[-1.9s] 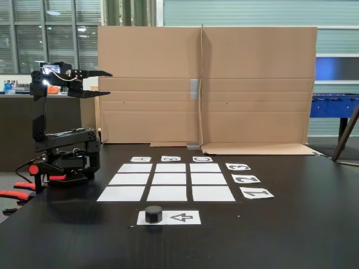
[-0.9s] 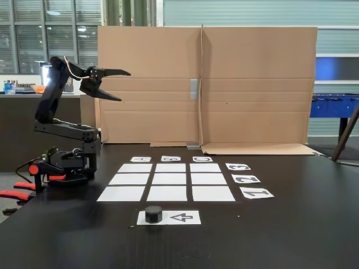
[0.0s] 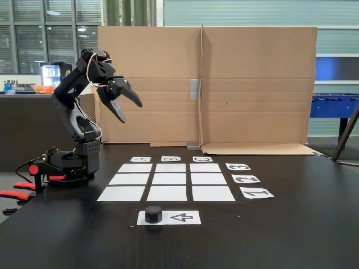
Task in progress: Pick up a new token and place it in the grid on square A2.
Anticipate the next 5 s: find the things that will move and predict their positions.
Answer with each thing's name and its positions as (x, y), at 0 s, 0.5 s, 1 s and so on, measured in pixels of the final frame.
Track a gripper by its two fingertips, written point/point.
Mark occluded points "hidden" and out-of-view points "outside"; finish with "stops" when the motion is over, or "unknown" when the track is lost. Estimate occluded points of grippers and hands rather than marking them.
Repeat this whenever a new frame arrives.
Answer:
black robot gripper: (125, 123)/(142, 106) (119, 136)/(139, 126) (119, 142)/(140, 136) (118, 147)/(140, 142) (115, 151)/(140, 147) (115, 156)/(142, 152) (122, 168)/(152, 165) (127, 182)/(160, 179) (130, 196)/(164, 192) (133, 204)/(168, 200) (135, 210)/(171, 205)

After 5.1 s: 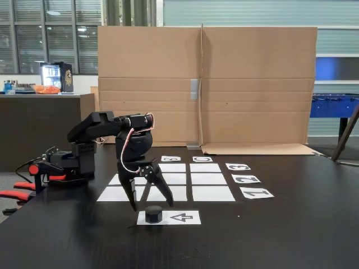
black token: (154, 214) (154, 214) (154, 214) (151, 214) (147, 214) (147, 215) (148, 215) (147, 215) (146, 212) (152, 198) (167, 178)
black robot gripper: (136, 211)/(172, 206) (139, 215)/(174, 210) (140, 218)/(176, 212) (140, 219)/(166, 216) (139, 219)/(159, 218) (139, 219)/(160, 218) (138, 219)/(164, 217) (137, 220)/(161, 218) (136, 218)/(156, 216) (142, 203)/(161, 201) (157, 183)/(177, 180)

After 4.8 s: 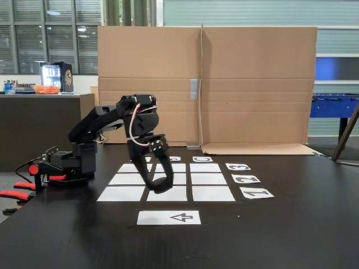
black token: (160, 185) (176, 169) (173, 145) (156, 135) (142, 140) (134, 156) (130, 164) (131, 170) (132, 174) stops
black robot gripper: (150, 189)/(171, 187) (168, 173)/(186, 170) (166, 148)/(181, 144) (150, 138)/(163, 134) (137, 143)/(149, 140) (129, 160)/(140, 156) (126, 168)/(136, 164) (126, 171)/(139, 166) (126, 173)/(141, 167) (126, 173)/(143, 166) (127, 172)/(143, 165)

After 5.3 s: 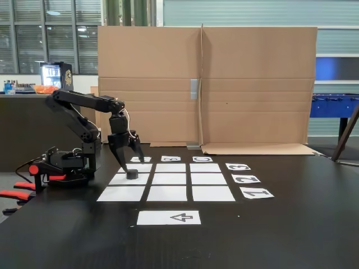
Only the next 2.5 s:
black robot gripper: (127, 172)/(143, 164) (127, 157)/(144, 147) (132, 142)/(148, 130) (138, 123)/(151, 107) (138, 111)/(149, 92) (137, 103)/(146, 83)

